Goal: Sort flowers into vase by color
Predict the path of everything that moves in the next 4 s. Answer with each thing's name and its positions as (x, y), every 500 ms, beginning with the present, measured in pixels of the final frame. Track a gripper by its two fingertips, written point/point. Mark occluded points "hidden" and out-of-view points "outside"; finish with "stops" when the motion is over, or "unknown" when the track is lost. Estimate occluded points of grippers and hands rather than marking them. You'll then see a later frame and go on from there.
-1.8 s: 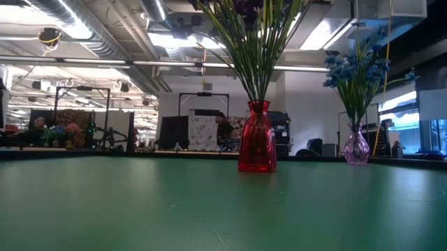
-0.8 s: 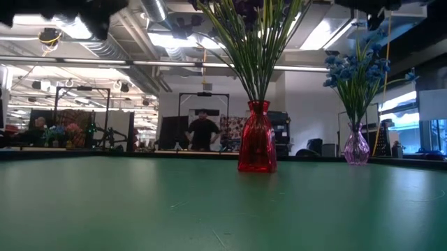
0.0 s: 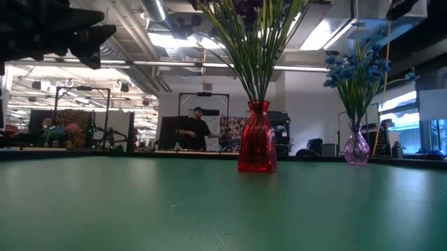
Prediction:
left gripper: (104, 15)/(116, 29) (106, 34)/(117, 46) (108, 52)/(118, 63) (110, 67)/(119, 77) stops
right gripper: outside outside outside (341, 81)/(343, 79) (343, 77)/(346, 75) (346, 73)/(349, 71) stops

